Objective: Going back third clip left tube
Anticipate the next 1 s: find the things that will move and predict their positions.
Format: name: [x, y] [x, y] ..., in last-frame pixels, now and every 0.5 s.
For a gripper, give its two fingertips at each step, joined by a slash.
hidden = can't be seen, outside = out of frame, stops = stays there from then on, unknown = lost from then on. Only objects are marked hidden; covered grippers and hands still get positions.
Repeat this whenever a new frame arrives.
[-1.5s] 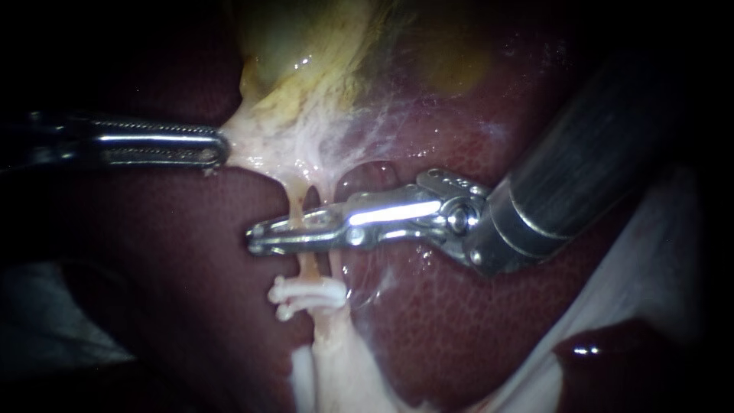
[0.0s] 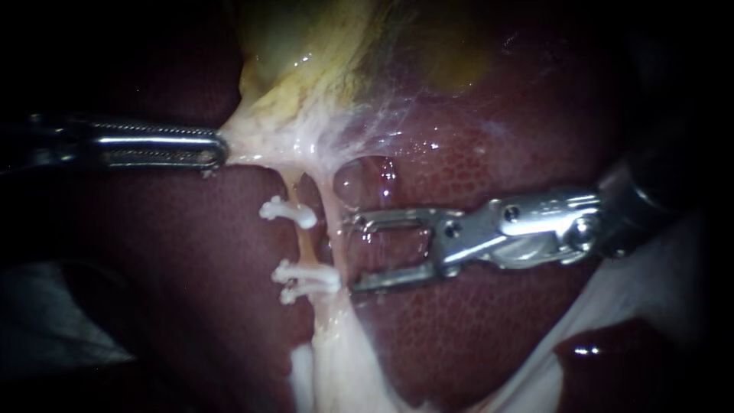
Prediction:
white surgical clip: [288, 211] [289, 212] [310, 221]
left gripper: [226, 142]/[225, 157] [228, 143]/[227, 158] [265, 142]/[264, 158]
right gripper: [347, 219]/[350, 287] [415, 211]/[419, 282] [437, 211]/[442, 284]

